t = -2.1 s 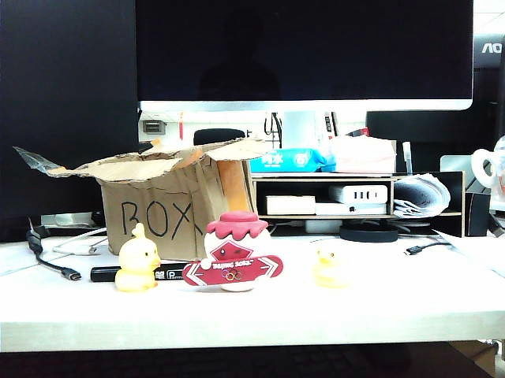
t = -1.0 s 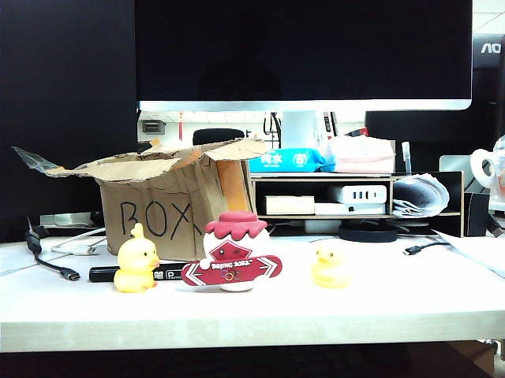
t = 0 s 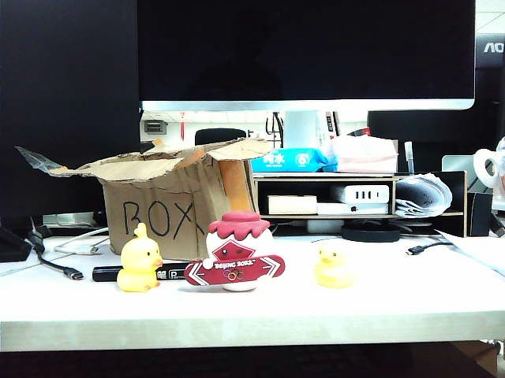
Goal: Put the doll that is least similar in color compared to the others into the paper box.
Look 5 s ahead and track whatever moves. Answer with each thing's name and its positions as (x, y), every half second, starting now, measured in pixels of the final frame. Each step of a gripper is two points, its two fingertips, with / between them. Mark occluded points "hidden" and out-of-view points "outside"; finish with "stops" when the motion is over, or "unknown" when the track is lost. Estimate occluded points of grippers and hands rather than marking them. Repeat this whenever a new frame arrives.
red and white snowboard doll: (235, 254) (235, 254) (235, 254) (235, 254) (236, 254) (237, 254) (235, 251) (233, 192) (213, 114) (173, 107) hidden
robot's right gripper: outside (500, 122)/(501, 123) (298, 193)/(303, 195) (209, 194)/(272, 211) (199, 233)/(261, 240) (197, 248)/(259, 252) (206, 247)/(252, 250) (209, 188)/(254, 198) (192, 82)/(235, 102) (151, 93)/(190, 106) (138, 114)/(192, 129)

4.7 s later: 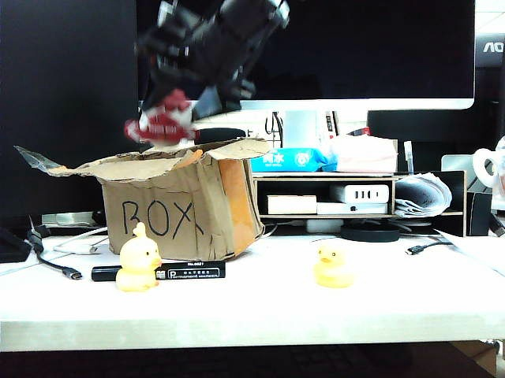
robot's left gripper: (28, 243)/(28, 243) (28, 243)/(28, 243) (28, 243)/(28, 243) outside outside stops
robot's right gripper: (145, 110)/(182, 121) (141, 110)/(193, 124) (174, 90)/(174, 90) (207, 52)/(208, 52) outside outside outside outside outside outside outside

